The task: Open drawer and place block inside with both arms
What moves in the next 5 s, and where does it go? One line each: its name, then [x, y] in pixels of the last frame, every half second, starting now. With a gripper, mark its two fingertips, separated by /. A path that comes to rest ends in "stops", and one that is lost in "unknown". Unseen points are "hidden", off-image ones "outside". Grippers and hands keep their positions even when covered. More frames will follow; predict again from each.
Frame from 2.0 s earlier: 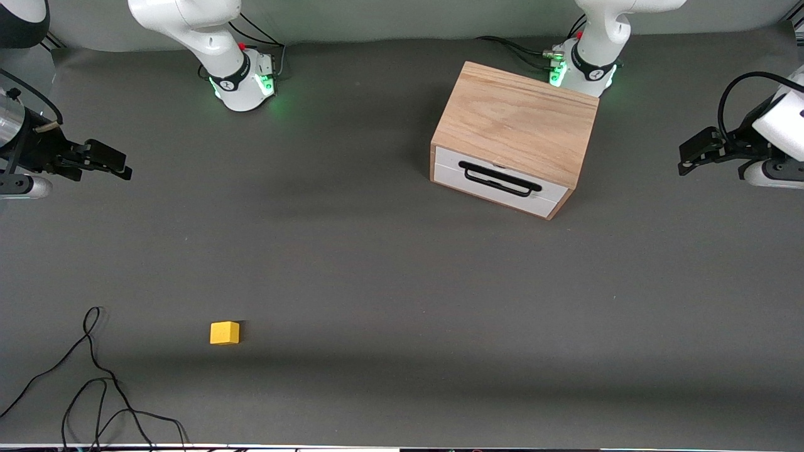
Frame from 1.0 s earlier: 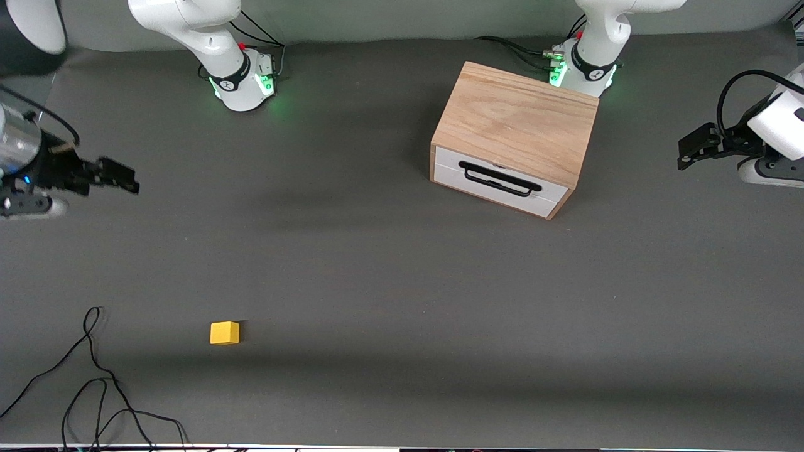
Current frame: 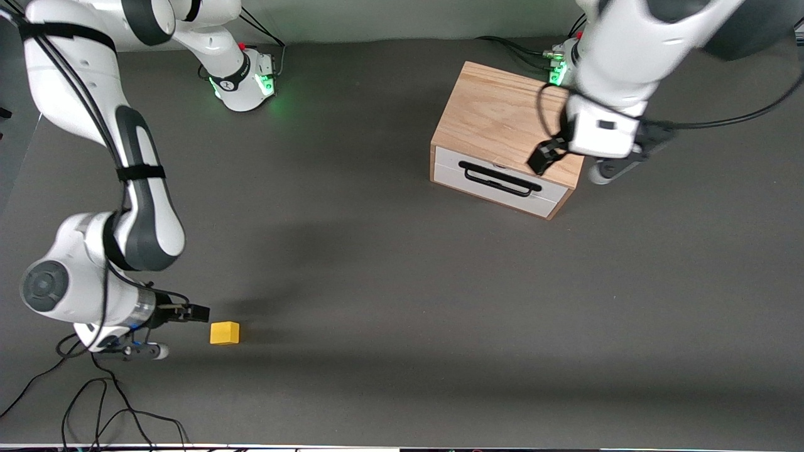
yellow block: [225, 333] [225, 333] [225, 333] [225, 333] [225, 333] [225, 333] [225, 333] [224, 333] [221, 333] [208, 338] [174, 339]
white-fronted drawer with black handle: [507, 158] [507, 158] [507, 158] [507, 158] [507, 158] [507, 158] [507, 159] [505, 165] [501, 174] [497, 183] [491, 198]
robot's left gripper: [541, 172]/[582, 146] [485, 182]/[505, 143] [496, 195]/[513, 156] [483, 205]/[499, 169] [480, 212]/[494, 178] [483, 211]/[497, 179] [485, 218]/[499, 185] [482, 224]/[496, 191] [476, 238]/[490, 205] [472, 247]/[486, 214] [461, 268]/[476, 234]
robot's right gripper: [168, 317]/[205, 317] [193, 332]/[227, 332] [201, 335]/[234, 334] [204, 333]/[237, 333] [205, 332]/[238, 332] [208, 330]/[240, 330] [208, 330]/[240, 330] [215, 328]/[240, 328] [218, 328]/[236, 328] [206, 331]/[225, 333] [176, 331]/[196, 336]

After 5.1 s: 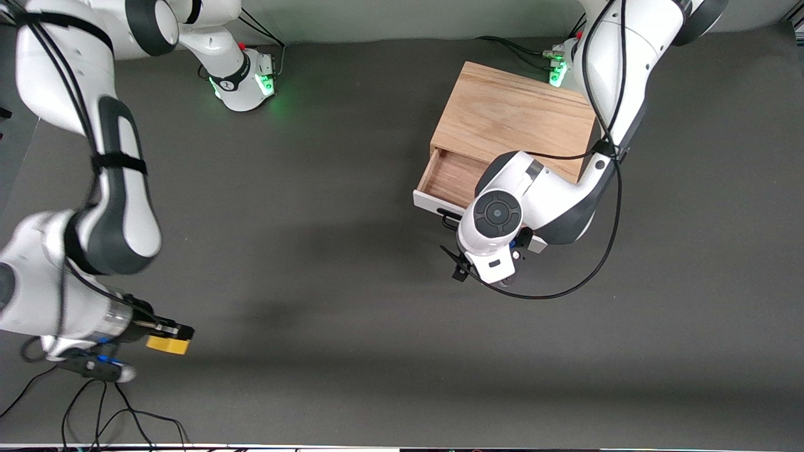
yellow block: [170, 339] [155, 327] [140, 315] [176, 301] [238, 267] [339, 227] [413, 203] [447, 192] [458, 186] stops
robot's left gripper: [461, 269]/[475, 235] [459, 271]/[474, 238] [453, 287]/[467, 253] [485, 300]/[499, 261] [592, 257]/[618, 220] [671, 211]/[716, 191] [679, 185]/[731, 179] [677, 182]/[730, 180] [683, 184]/[737, 182] [680, 184]/[735, 184] [689, 193]/[745, 192]
robot's right gripper: [170, 329]/[191, 334] [138, 307]/[160, 314] [138, 303]/[160, 311] [177, 288]/[200, 297] [229, 261]/[250, 272] [339, 203]/[362, 211] [407, 202]/[429, 210] [440, 183]/[461, 190] [448, 180]/[468, 186] [448, 184]/[468, 189] [441, 183]/[473, 191]

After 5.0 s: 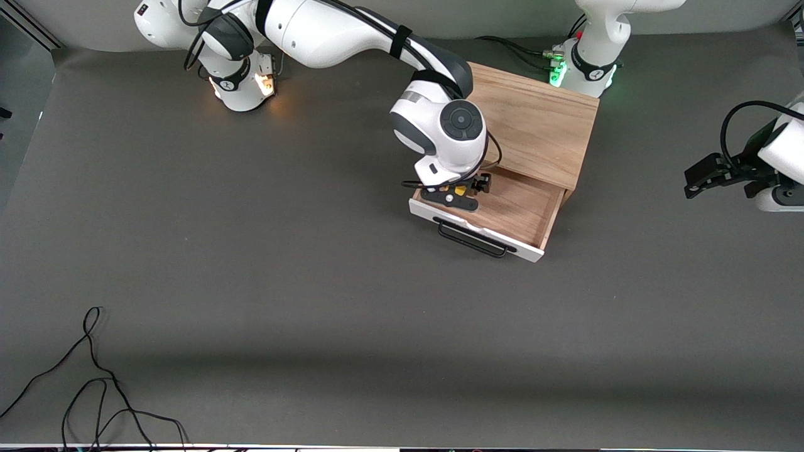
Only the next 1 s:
robot's right gripper: [441, 183]/[473, 191] [428, 190]/[465, 200] [331, 197]/[373, 213]

